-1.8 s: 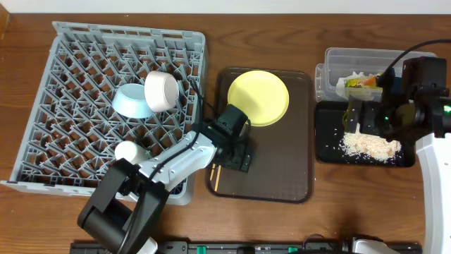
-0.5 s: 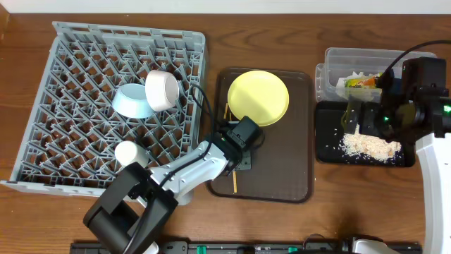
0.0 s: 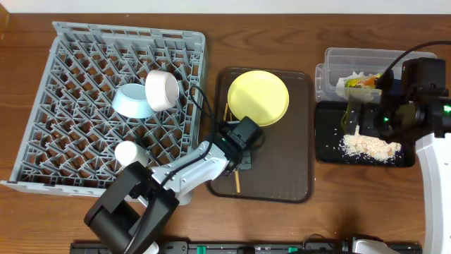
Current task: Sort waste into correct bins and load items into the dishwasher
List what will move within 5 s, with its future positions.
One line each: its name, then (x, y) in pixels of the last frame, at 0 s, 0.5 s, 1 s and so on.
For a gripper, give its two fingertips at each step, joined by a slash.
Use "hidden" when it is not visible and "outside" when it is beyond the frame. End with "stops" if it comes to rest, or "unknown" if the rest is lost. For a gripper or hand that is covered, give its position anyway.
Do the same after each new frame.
wooden chopstick: (234, 152) (235, 152) (222, 145) (200, 138) (183, 134) stops
wooden chopstick: (219, 142) (219, 142) (218, 143) (218, 143) (218, 143) (218, 143) (218, 142) (219, 142) (221, 142) (219, 136) (212, 121)
left gripper: (232, 159)/(240, 159) (233, 159)/(239, 158) (219, 154)/(225, 154) (198, 143)/(203, 143) (180, 132)/(188, 133) (196, 140)/(212, 143) (214, 150)/(234, 154) (216, 150)/(231, 153) (218, 150)/(227, 152) (216, 147)/(222, 147) (208, 138)/(214, 138)

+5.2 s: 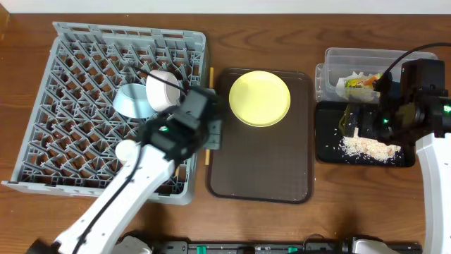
wooden chopstick: (209, 116) (190, 128) (184, 133) (183, 135) stops
yellow plate: (259, 99) (259, 99) (259, 99) (259, 99) (259, 101) (255, 110) (249, 123) (240, 108) (197, 75) (193, 81) (192, 91)
left gripper: (206, 135)/(211, 135) (186, 134)/(193, 135) (200, 121)/(212, 124) (227, 102)/(244, 110) (249, 114)/(263, 122) (265, 132)/(274, 139) (270, 138)/(277, 144) (254, 118)/(261, 122) (203, 68)/(211, 72) (185, 68)/(191, 78) (169, 71)/(174, 89)
right gripper: (341, 129)/(345, 111) (341, 129)/(345, 111) (341, 129)/(345, 111) (341, 129)/(345, 110) (344, 130)/(347, 110) (346, 131)/(349, 110) (346, 131)/(349, 110) (346, 131)/(349, 110) (346, 131)/(349, 110) (344, 122)/(345, 102) (341, 114)/(341, 93)

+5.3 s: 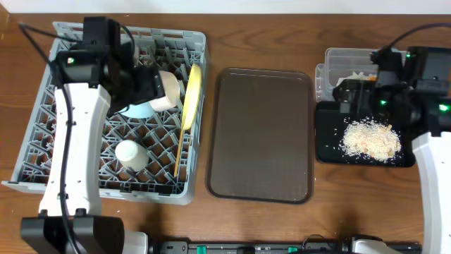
left gripper: (158, 73)/(162, 96) (148, 124)/(152, 151) (147, 160)/(150, 193) (147, 169)/(151, 203) (147, 169)/(151, 203) (147, 169)/(151, 203) (147, 169)/(151, 203) (121, 169)/(151, 181) (109, 164)/(155, 161) (117, 151)/(162, 148) (123, 143)/(163, 143)
right gripper: (340, 108)/(338, 87) (330, 142)/(330, 120) (333, 182)/(333, 159) (334, 199)/(334, 173) (335, 164)/(363, 150) (327, 144)/(369, 140) stops

